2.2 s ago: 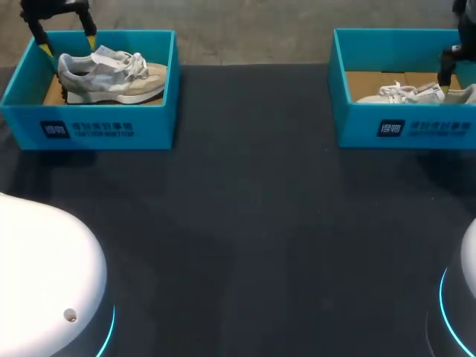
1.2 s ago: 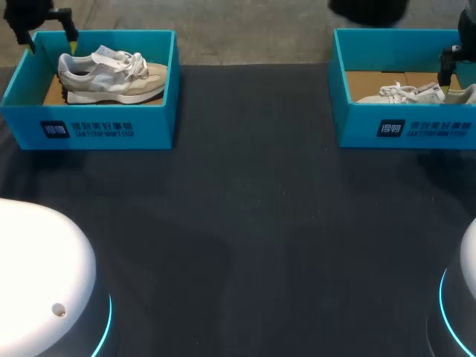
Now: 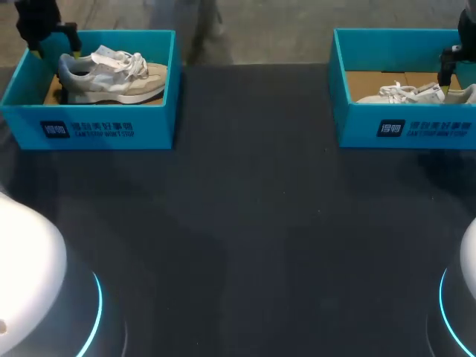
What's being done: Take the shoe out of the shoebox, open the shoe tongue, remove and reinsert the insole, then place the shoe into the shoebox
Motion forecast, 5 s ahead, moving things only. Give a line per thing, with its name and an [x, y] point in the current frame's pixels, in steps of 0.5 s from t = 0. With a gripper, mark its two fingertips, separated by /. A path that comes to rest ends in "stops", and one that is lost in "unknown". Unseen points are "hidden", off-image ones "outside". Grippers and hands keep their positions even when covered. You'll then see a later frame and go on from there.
beige and white sneaker: [111, 77] [111, 77] [111, 77] [111, 76] [102, 54] [93, 31] [81, 8] [80, 4] [81, 4] [101, 17] [117, 35]
robot's left gripper: [75, 58]/[44, 57] [82, 65]/[52, 65] [76, 73]/[55, 72] [66, 74]/[58, 74] [57, 64]/[54, 64] [45, 39]/[41, 38] [29, 8]/[25, 8] [27, 4]/[22, 4] [29, 5]/[24, 5] [43, 14]/[38, 13] [56, 34]/[51, 33]

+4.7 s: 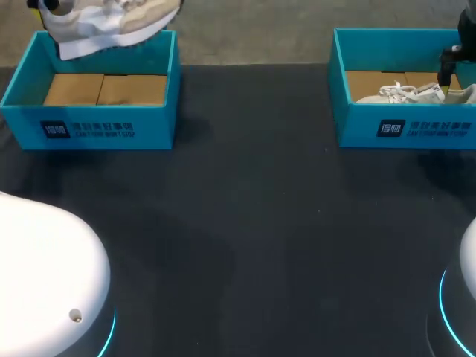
beige and white sneaker: [109, 22] [123, 44] [138, 63] [163, 84] [185, 115] [196, 144] [205, 159] [214, 177] [222, 194] [228, 206] [233, 213]
robot's left gripper: [49, 21]/[44, 20] [57, 42]/[52, 41] [69, 61]/[63, 60] [92, 79]/[86, 79] [112, 113]/[106, 112] [120, 145]/[114, 144] [129, 153]/[123, 153] [144, 173]/[139, 172] [155, 188]/[150, 187] [166, 198]/[161, 197] [178, 203]/[162, 199]

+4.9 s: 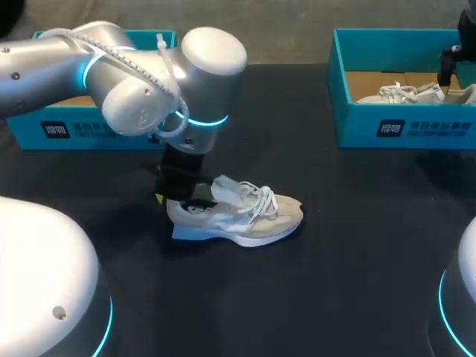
robot's left gripper: [173, 203]/[163, 200] [192, 191]/[152, 189] [171, 174]/[131, 187] [138, 171]/[104, 197] [134, 170]/[103, 200] [132, 170]/[104, 204] [120, 168]/[104, 205] [115, 172]/[106, 206] [118, 179]/[110, 210] [120, 186]/[112, 218] [119, 186]/[112, 217]

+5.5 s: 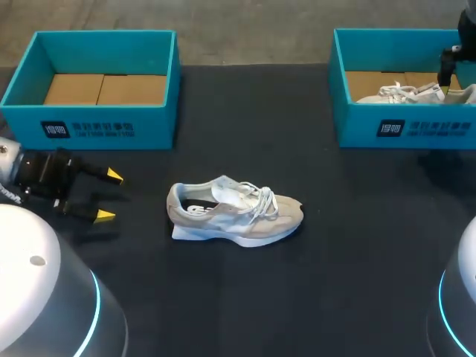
robot's left gripper: [120, 184]/[114, 215] [149, 183]/[143, 213] [174, 190]/[167, 218] [178, 199]/[173, 228] [187, 198]/[183, 228] [192, 200]/[187, 225] stops
robot's right gripper: [447, 92]/outside [447, 92]/outside [447, 92]/outside [447, 92]/outside [447, 92]/outside [447, 92]/outside [447, 92]/outside [440, 95]/outside [394, 111]/[436, 110] [346, 137]/[388, 136] [320, 155]/[362, 151]

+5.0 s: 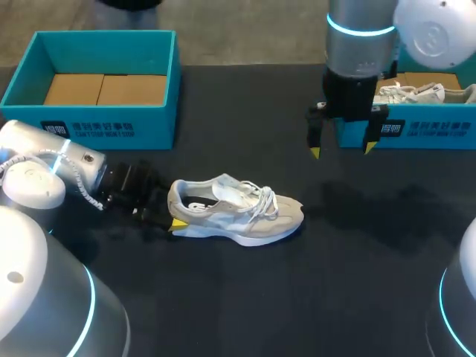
robot's right gripper: [320, 155]/[362, 151] [316, 153]/[358, 148] [298, 161]/[341, 157] [261, 180]/[305, 177] [231, 191]/[273, 184] [208, 194]/[249, 183] [204, 197]/[230, 186] [207, 194]/[226, 185] [208, 199]/[232, 188] [217, 204]/[234, 196] [227, 198]/[228, 198]

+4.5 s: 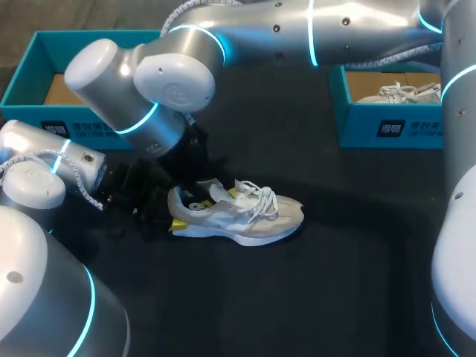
robot's right gripper: [217, 204]/[234, 196] [227, 198]/[228, 198] [241, 190]/[242, 190] [261, 188]/[262, 188] [277, 191]/[278, 191] [286, 197]/[289, 198] [278, 196]/[303, 201] [267, 182]/[306, 187] [243, 166]/[286, 160] [215, 176]/[252, 152] [215, 185]/[237, 149]

